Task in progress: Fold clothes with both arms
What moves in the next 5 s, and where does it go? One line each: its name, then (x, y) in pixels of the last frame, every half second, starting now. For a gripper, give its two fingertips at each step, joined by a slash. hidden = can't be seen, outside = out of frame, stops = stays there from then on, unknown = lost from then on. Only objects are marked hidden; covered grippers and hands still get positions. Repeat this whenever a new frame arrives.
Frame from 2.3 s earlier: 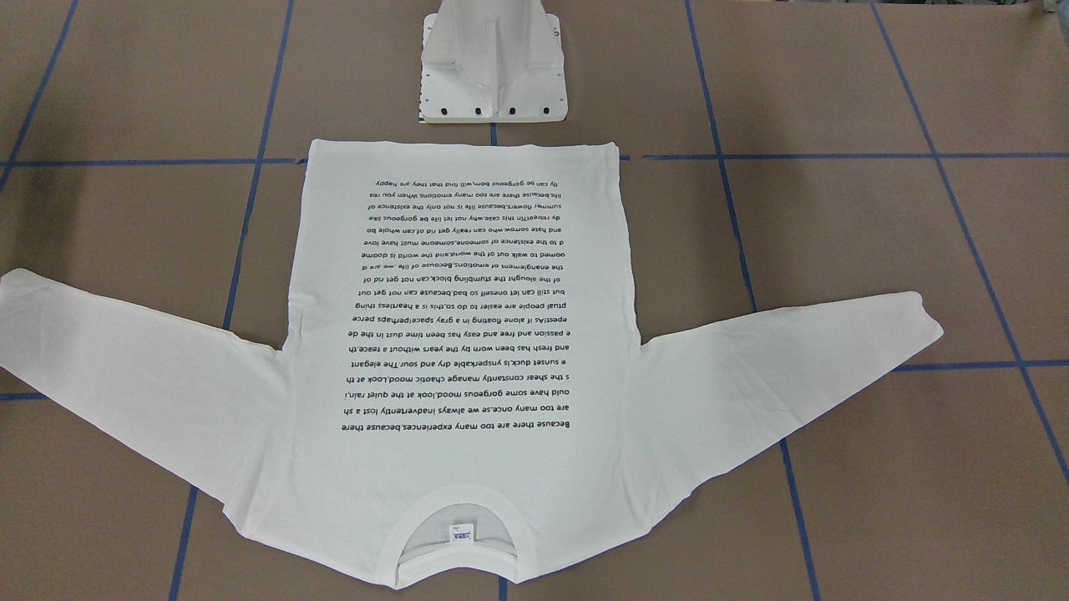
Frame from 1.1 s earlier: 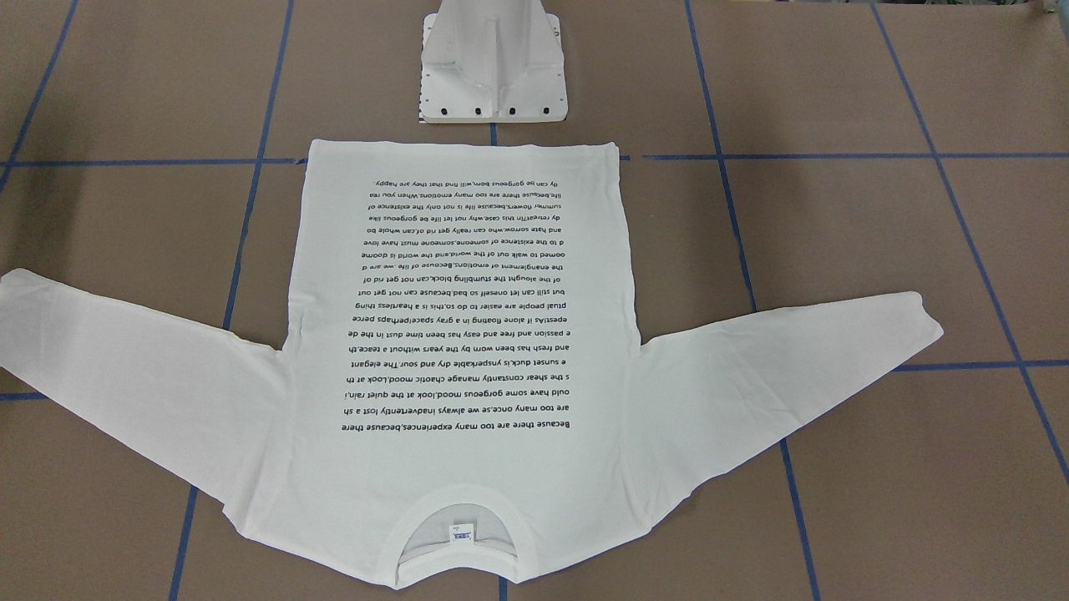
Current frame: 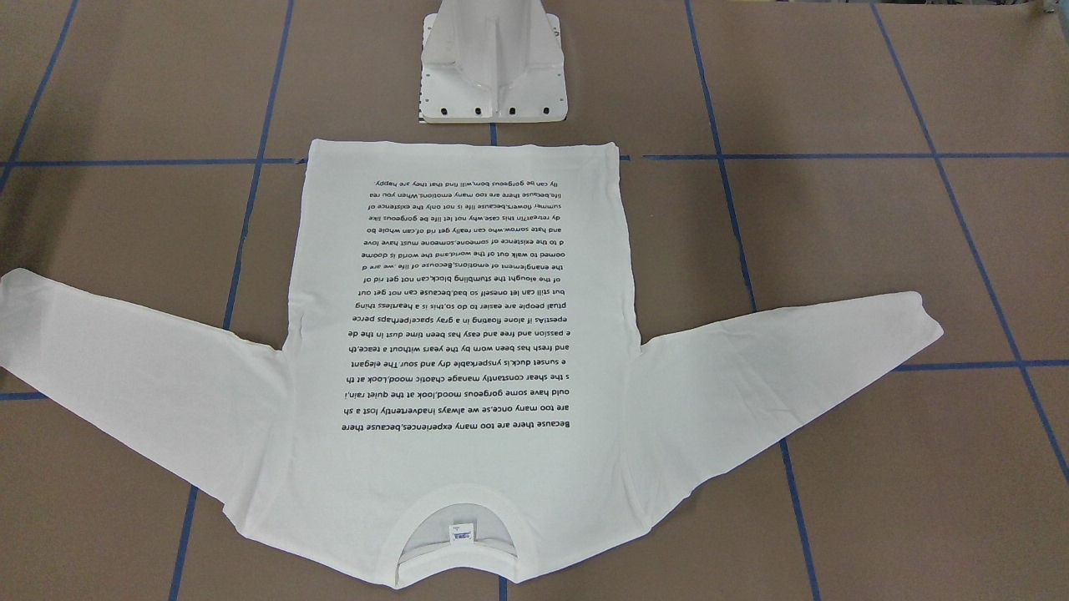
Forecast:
white long-sleeved printed shirt: (458, 369) (458, 369) (458, 369) (458, 369) (458, 369) (458, 369) (459, 369) (468, 369) (495, 371) (505, 371) (509, 371)
robot's right gripper: outside outside outside outside outside outside outside (57, 341)/(57, 341) (292, 399)/(291, 399) (508, 372)/(507, 372) (575, 337)/(574, 337)

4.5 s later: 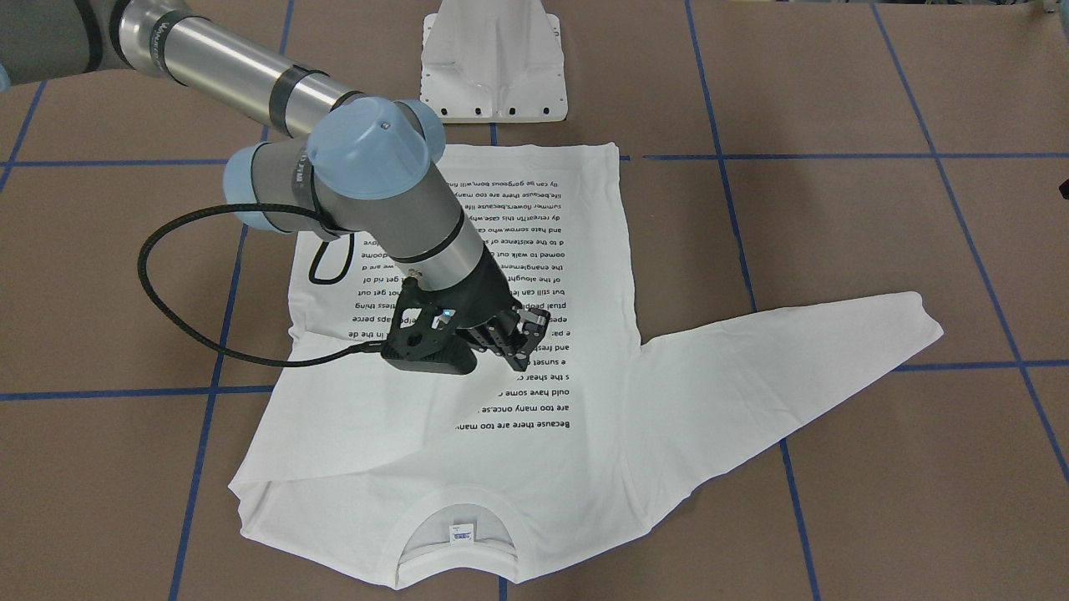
robot's left gripper: outside/(1064, 195) outside/(1064, 194) outside/(1064, 194) outside/(1065, 195) outside/(1059, 200) outside/(1042, 238) (1029, 293)/(974, 283) (998, 328)/(944, 321) (987, 333)/(940, 330) (964, 334)/(924, 332) (955, 333)/(922, 331)
robot's right gripper: (518, 367)/(517, 367) (579, 335)/(579, 335) (608, 324)/(607, 324) (615, 323)/(614, 323) (659, 307)/(622, 311) (588, 303)/(528, 301) (350, 343)/(300, 332) (157, 339)/(106, 333) (116, 332)/(64, 328) stops

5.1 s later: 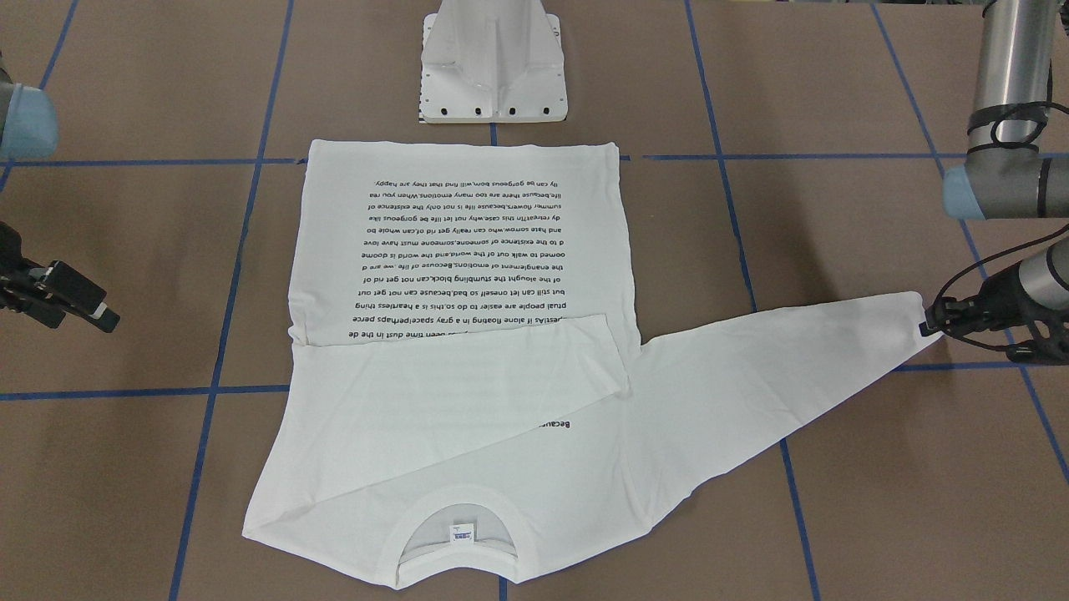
white long-sleeved printed shirt: (511, 369) (511, 369) (511, 369) (510, 369) (508, 369) (496, 368) (480, 366) (468, 365) (461, 363) stops
robot's left gripper: (952, 333)/(921, 331) (942, 331)/(918, 330) (936, 331)/(921, 330) (924, 332)/(924, 331) (877, 321)/(876, 320) (766, 309)/(765, 309) (591, 308)/(590, 308) (414, 304)/(413, 304) (343, 286)/(342, 286) (318, 273)/(317, 273) (314, 278)/(311, 277)
robot's right gripper: (114, 325)/(63, 322) (116, 321)/(65, 319) (117, 321)/(66, 319) (117, 321)/(66, 319) (105, 322)/(55, 319) (59, 324)/(2, 322) (32, 326)/outside (24, 327)/outside stops

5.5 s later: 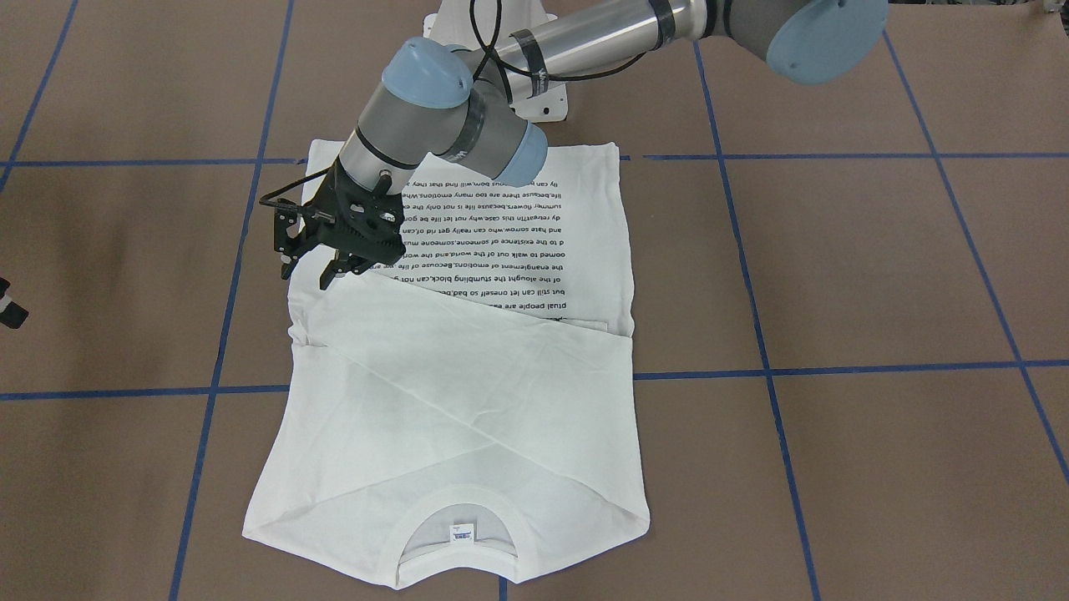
robot's left gripper: (327, 291)/(281, 278) (414, 294)/(369, 284) (535, 241)/(494, 229) (572, 220)/(531, 209) (577, 221)/(535, 211) (578, 222)/(536, 212) (584, 222)/(542, 213) (585, 222)/(543, 213) (588, 220)/(547, 213) (615, 191)/(581, 194) (615, 165)/(587, 172)
robot's right gripper: (28, 315)/outside (119, 267)/(69, 261) (257, 211)/(220, 192) (317, 171)/(287, 150) (329, 159)/(300, 138) (333, 158)/(304, 138) (337, 155)/(310, 138) (329, 152)/(320, 145) (324, 146)/(323, 146) (330, 136)/(329, 136) (331, 136)/(331, 135)

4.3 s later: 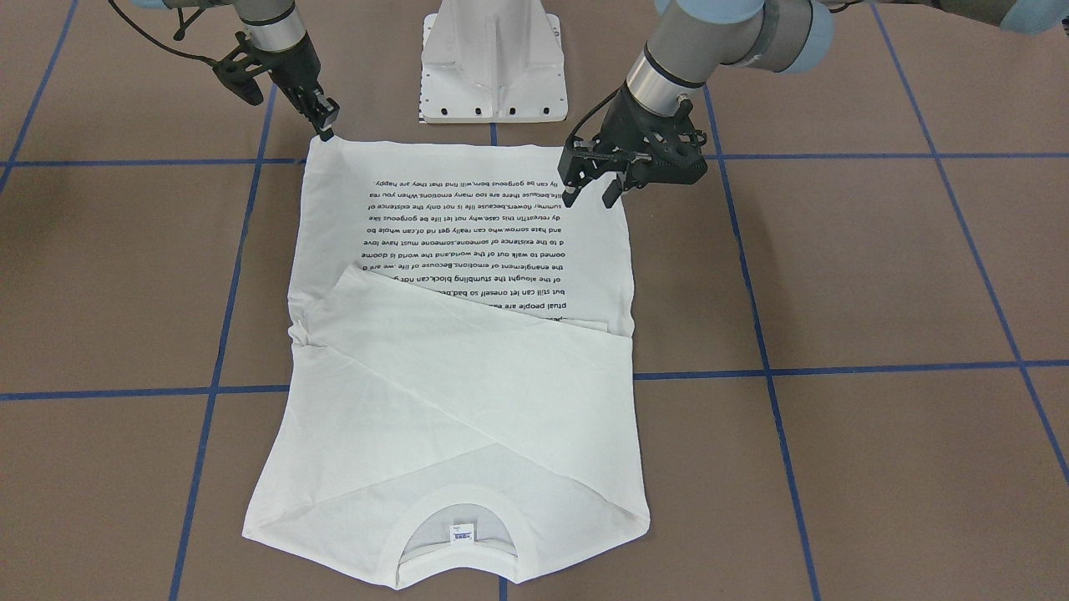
white long-sleeved printed shirt: (456, 362) (456, 362) (456, 362) (456, 362) (456, 362) (457, 360) (460, 356) (469, 345) (478, 334) (484, 343) (488, 371)
robot's left gripper: (604, 206)/(567, 205) (615, 176)/(584, 181) (617, 158)/(590, 166) (621, 152)/(596, 160) (620, 148)/(597, 156) (609, 150)/(607, 151) (615, 121)/(615, 121) (608, 81)/(607, 81) (605, 101)/(605, 101) (621, 199)/(621, 199) (676, 326)/(676, 326)
robot's right gripper: (327, 140)/(327, 140) (331, 136)/(330, 135) (332, 136)/(331, 135) (333, 135)/(332, 134) (334, 133)/(333, 133) (334, 132)/(333, 132) (339, 123)/(339, 123) (351, 101)/(350, 101) (327, 130)/(326, 130) (319, 212)/(318, 211) (302, 331)/(301, 330)

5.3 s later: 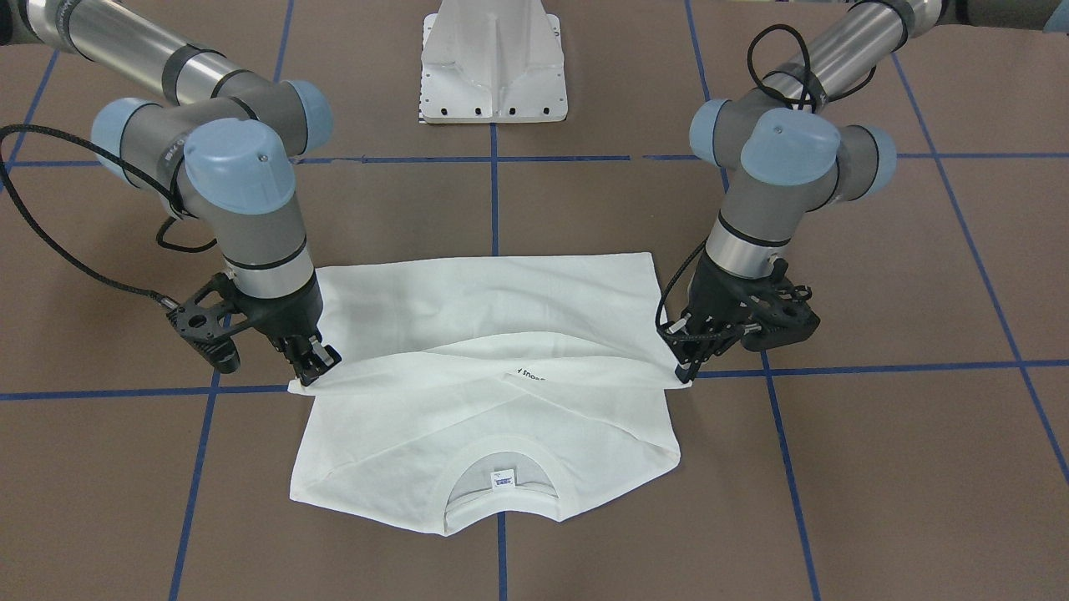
white long-sleeved printed shirt: (489, 386) (489, 392) (488, 397) (487, 400) (485, 400) (484, 401) (484, 401) (484, 401) (483, 399) (447, 355) (411, 312)
robot's left gripper: (684, 376)/(683, 376) (685, 427)/(684, 427) (688, 450)/(687, 451) (688, 454)/(684, 455) (706, 451)/(681, 456) (715, 445)/(684, 452) (721, 442)/(688, 449) (721, 442)/(688, 448) (722, 441)/(689, 448) (722, 440)/(689, 447) (700, 417)/(667, 420)
robot's right gripper: (309, 378)/(308, 378) (302, 446)/(301, 445) (294, 464)/(293, 463) (301, 471)/(291, 462) (303, 447)/(277, 423) (314, 336)/(288, 310) (329, 300)/(303, 272) (325, 313)/(301, 285) (324, 310)/(313, 295) (319, 286)/(319, 285) (294, 178)/(294, 178)

